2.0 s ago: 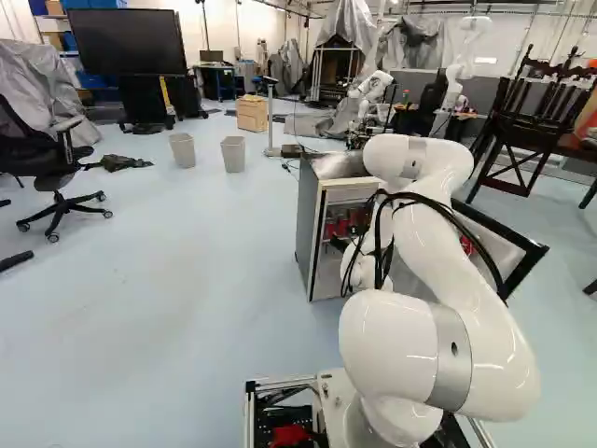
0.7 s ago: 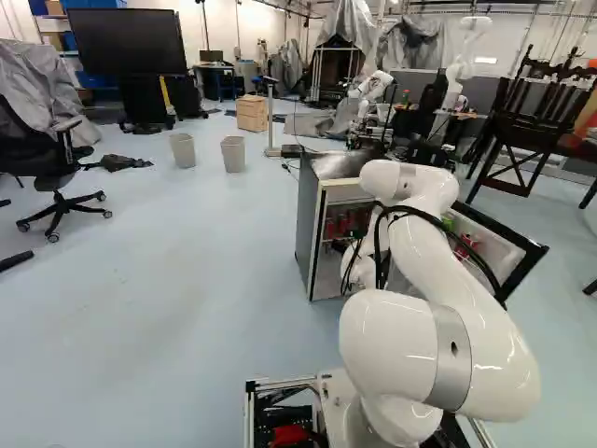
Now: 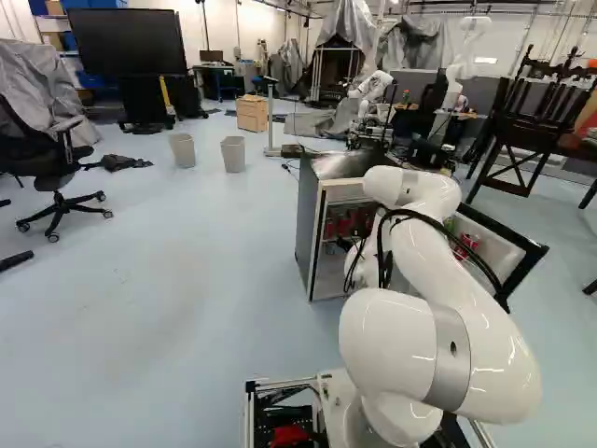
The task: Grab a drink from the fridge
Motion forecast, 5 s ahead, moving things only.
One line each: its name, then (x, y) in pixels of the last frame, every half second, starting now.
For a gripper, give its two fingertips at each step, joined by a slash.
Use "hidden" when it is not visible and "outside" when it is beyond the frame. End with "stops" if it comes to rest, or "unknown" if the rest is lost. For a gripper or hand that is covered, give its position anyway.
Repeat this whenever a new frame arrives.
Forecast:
robot's right gripper: (341, 234)/(366, 236) (344, 232)/(370, 234) (348, 226)/(373, 228) (350, 224)/(375, 226) (350, 223)/(376, 225) (351, 222)/(376, 223) (352, 220)/(376, 222) (352, 219)/(377, 220) (352, 220)/(377, 221) (353, 220)/(376, 222) (359, 219)/(368, 219)

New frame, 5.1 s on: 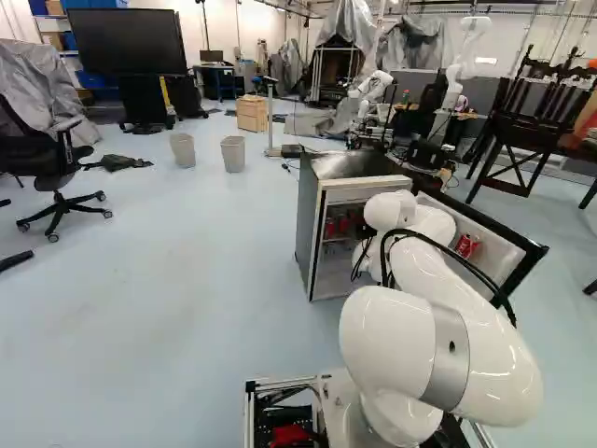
red soda can: hidden (369, 219) (370, 218) (369, 218) (368, 218) (367, 218) (367, 218) (367, 214) (369, 207) (371, 198) (374, 189)
robot's right gripper: (359, 219)/(368, 219) (361, 217)/(370, 218) (364, 215)/(373, 216) (364, 216)/(374, 217) (364, 215)/(374, 217) (363, 215)/(374, 217) (361, 215)/(373, 216) (360, 211)/(372, 213) (361, 203)/(374, 204) (363, 195)/(376, 196) (364, 185)/(378, 186)

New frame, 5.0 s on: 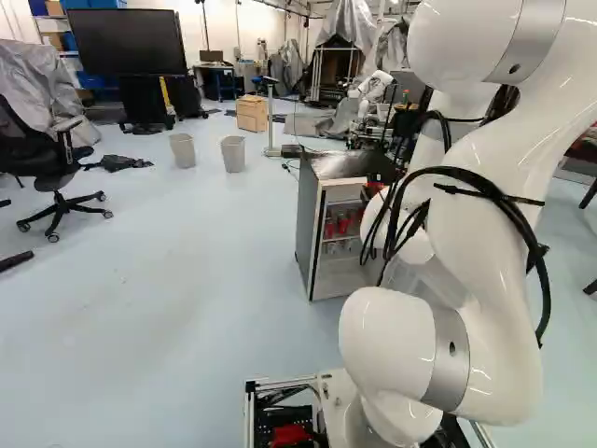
red soda can: (374, 189) (372, 181) (367, 174) (360, 168) (356, 167) stops
robot's right gripper: (364, 185)/(378, 186) (363, 174)/(376, 174) (356, 167)/(369, 167) (349, 163)/(361, 163) (347, 160)/(359, 160) (346, 163)/(357, 162) (344, 164)/(359, 163) (338, 168)/(370, 167) (353, 179)/(387, 181) (370, 182)/(407, 187) (387, 186)/(426, 193)

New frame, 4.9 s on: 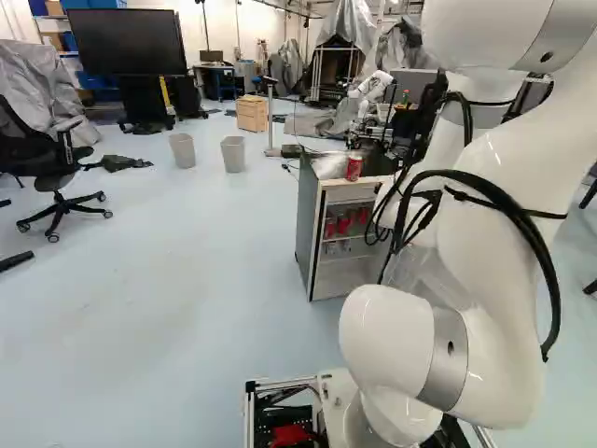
robot's right gripper: (385, 185)/(424, 192) (399, 189)/(439, 198) (411, 191)/(453, 201) (424, 193)/(466, 204) (436, 194)/(479, 206) (445, 192)/(490, 205) (447, 190)/(493, 202) (450, 188)/(496, 200) (455, 187)/(502, 199) (459, 191)/(504, 203) (465, 188)/(509, 202)

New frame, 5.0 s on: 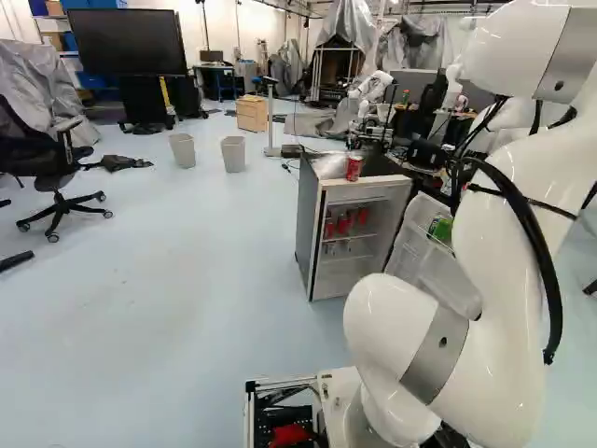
mini fridge door: (453, 262) (453, 262) (453, 262) (453, 262) (453, 262) (453, 262) (452, 262) (447, 264) (441, 265) (436, 266) (432, 266)
robot's right gripper: (464, 188)/(508, 202) (469, 187)/(510, 205) (465, 194)/(502, 216) (466, 199)/(503, 221) (466, 202)/(504, 225) (466, 206)/(504, 230) (466, 210)/(504, 235) (466, 215)/(505, 240) (466, 220)/(507, 246) (466, 226)/(508, 253) (465, 231)/(510, 258)

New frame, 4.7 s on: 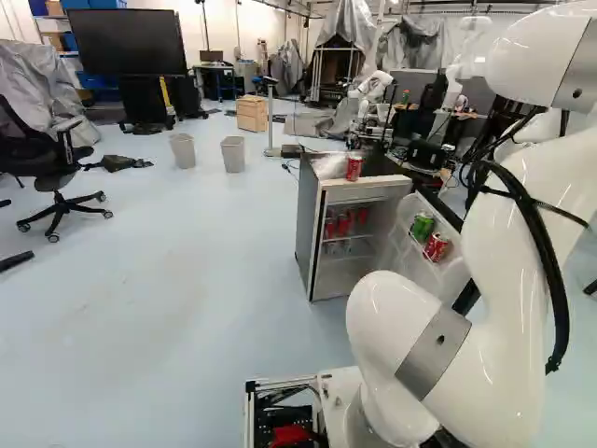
mini fridge door: (434, 266) (431, 267) (427, 267) (421, 267) (416, 267) (411, 267) (406, 266) (399, 265) (392, 264) (383, 262) (375, 261)
robot's right gripper: (466, 229)/(509, 255) (465, 234)/(511, 260) (463, 241)/(513, 266) (460, 248)/(513, 272) (456, 256)/(513, 278) (451, 260)/(509, 278) (444, 261)/(501, 273) (434, 259)/(489, 263) (422, 251)/(471, 248) (408, 240)/(452, 230) (394, 229)/(433, 214)

